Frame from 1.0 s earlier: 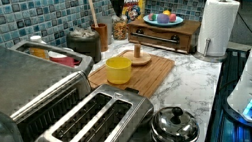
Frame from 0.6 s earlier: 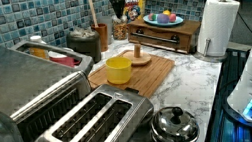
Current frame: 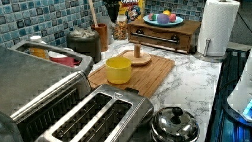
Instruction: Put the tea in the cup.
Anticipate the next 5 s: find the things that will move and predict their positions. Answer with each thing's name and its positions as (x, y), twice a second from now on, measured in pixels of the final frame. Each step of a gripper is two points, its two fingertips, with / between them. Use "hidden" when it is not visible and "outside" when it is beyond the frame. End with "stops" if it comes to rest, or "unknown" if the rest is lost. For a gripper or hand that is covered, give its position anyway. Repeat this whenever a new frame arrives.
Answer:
tea bag: (113, 24) (117, 39) (121, 51) (119, 54) hidden hidden hidden hidden hidden hidden hidden
black robot gripper: (113, 23)/(115, 22) (117, 37)/(120, 36) (121, 49)/(124, 48) (116, 51)/(121, 49) (106, 49)/(122, 42) stops

